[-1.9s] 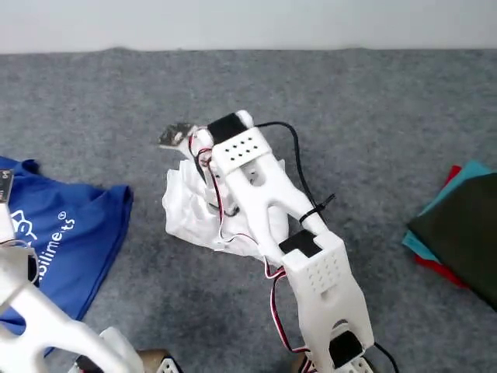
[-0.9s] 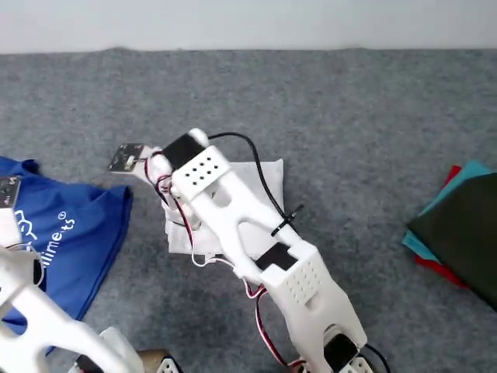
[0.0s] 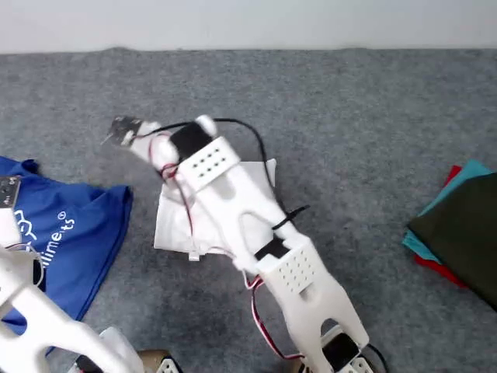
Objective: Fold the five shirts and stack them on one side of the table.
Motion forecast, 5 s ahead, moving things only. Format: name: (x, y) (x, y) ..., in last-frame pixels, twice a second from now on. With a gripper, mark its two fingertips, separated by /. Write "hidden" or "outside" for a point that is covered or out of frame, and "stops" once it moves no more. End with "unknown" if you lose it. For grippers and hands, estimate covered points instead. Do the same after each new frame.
folded white shirt: (217, 209) (217, 209) (221, 210) (221, 210) (221, 210) (221, 210) (221, 210) (221, 210) (229, 210) (273, 209) (287, 201)
right gripper: (182, 200)/(187, 195) (210, 223)/(215, 218) (241, 252)/(248, 246) (209, 234)/(217, 226) (236, 229)/(257, 217) (248, 234)/(279, 225) (237, 233)/(290, 225) (234, 242)/(287, 236) (253, 238)/(281, 233) (326, 218)/(332, 212) (335, 196)/(340, 184)

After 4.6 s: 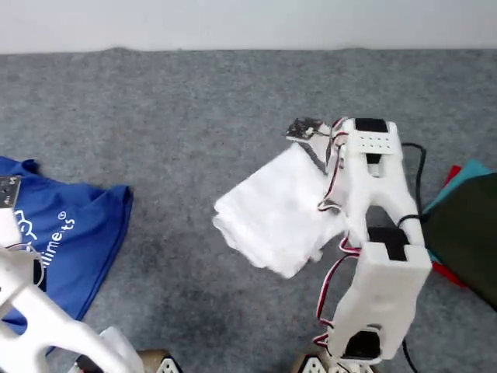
folded white shirt: (282, 209) (288, 199) (288, 198) (288, 198) (288, 198) (294, 196) (329, 191) (364, 186) (438, 200) (465, 210) (471, 217)
right gripper: (340, 214)/(342, 207) (334, 194)/(340, 179) (312, 191)/(338, 181) (289, 189)/(337, 192) (283, 182)/(336, 206) (293, 184)/(327, 200) (333, 177)/(356, 187) (373, 171)/(384, 174) (447, 185)/(456, 189) (480, 197)/(488, 202) (487, 208)/(494, 214)

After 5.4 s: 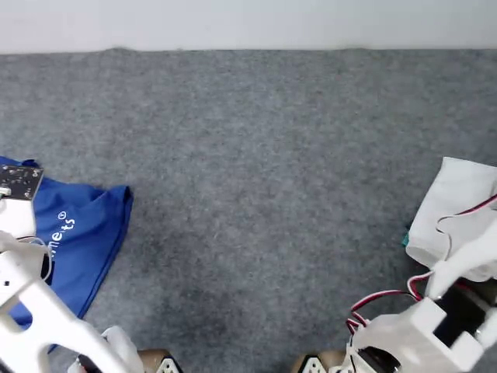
blue shirt with white logo: (31, 247) (31, 247) (31, 247) (31, 247) (31, 247) (31, 247) (31, 247) (31, 247) (31, 247) (33, 239) (87, 233)
left gripper: (43, 283)/(38, 283) (43, 283)/(38, 283) (43, 283)/(38, 283) (43, 283)/(38, 283) (43, 283)/(38, 283) (43, 283)/(38, 283) (43, 283)/(38, 283) (85, 299)/(49, 294) (89, 301)/(54, 293) (75, 263)/(68, 260) (176, 222)/(170, 218)
right gripper: (489, 218)/(495, 223) (468, 228)/(483, 239) (478, 232)/(495, 249) outside outside outside outside (473, 244)/(484, 255) (471, 246)/(482, 257) stops

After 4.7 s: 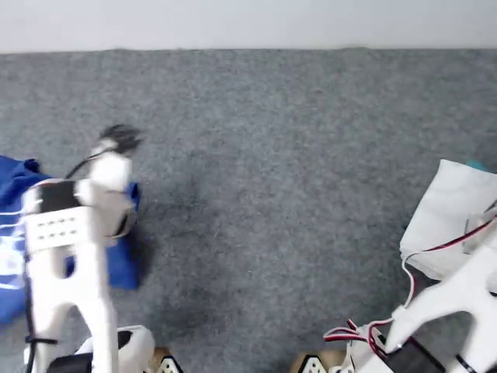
blue shirt with white logo: (40, 234) (118, 232) (135, 228) (138, 229) (138, 229) (139, 230) (140, 233) (143, 238) stops
left gripper: (112, 240)/(106, 237) (219, 210)/(214, 205) (233, 174)/(207, 159) (127, 147)/(92, 146) (98, 171)/(69, 172) (76, 188)/(58, 188) (73, 205)/(67, 203) (77, 223)/(66, 221) (73, 215)/(52, 212) (87, 201)/(59, 197) (118, 175)/(88, 171)
right gripper: (471, 248)/(481, 259) (471, 248)/(481, 259) (464, 252)/(474, 262) (433, 263)/(446, 270) (423, 267)/(436, 271) (417, 269)/(429, 271) (417, 269)/(429, 271) (415, 267)/(427, 269) (408, 263)/(421, 263) (405, 260)/(417, 260) (405, 260)/(417, 260)

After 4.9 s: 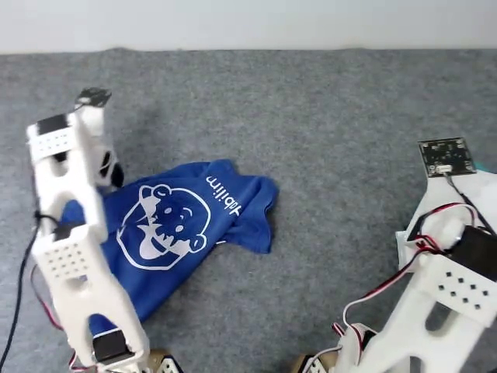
blue shirt with white logo: (144, 239) (144, 239) (143, 239) (143, 239) (144, 239) (144, 239) (144, 240) (144, 241) (143, 244) (141, 249) (143, 250)
left gripper: (120, 183)/(90, 178) (109, 146)/(79, 141) (89, 190)/(59, 186) (76, 186)/(47, 184) (80, 190)/(65, 188) (76, 197)/(69, 195) (57, 207)/(50, 206) (38, 218)/(31, 218) (23, 230)/(17, 231) (10, 243)/(5, 245) (10, 243)/(4, 244)
right gripper: (405, 260)/(417, 260) (405, 260)/(417, 260) (405, 260)/(417, 260) (399, 263)/(412, 261) (398, 263)/(410, 261) (385, 256)/(398, 253) (354, 238)/(370, 233) (324, 221)/(341, 214) (285, 217)/(303, 207) (240, 222)/(259, 208) (245, 222)/(253, 215)

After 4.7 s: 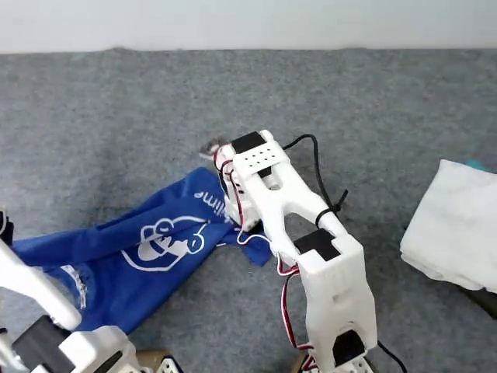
blue shirt with white logo: (141, 250) (144, 250) (145, 250) (146, 250) (147, 249) (154, 241) (156, 240) (156, 241) (156, 242) (157, 238) (160, 232)
left gripper: (10, 243)/(5, 245) (10, 243)/(4, 244) (9, 242)/(4, 244) (9, 242)/(4, 244) (9, 242)/(4, 244) (26, 230)/(20, 230) (35, 225)/(28, 224) (36, 225)/(30, 224) (38, 227)/(32, 226) (38, 223)/(31, 222) (50, 214)/(43, 214)
right gripper: (248, 229)/(256, 223) (243, 217)/(252, 210) (231, 208)/(241, 201) (209, 204)/(217, 197) (212, 195)/(218, 190) (233, 173)/(240, 169) (233, 163)/(240, 158) (222, 173)/(228, 169) (219, 179)/(225, 174) (236, 165)/(243, 160) (241, 157)/(247, 152)

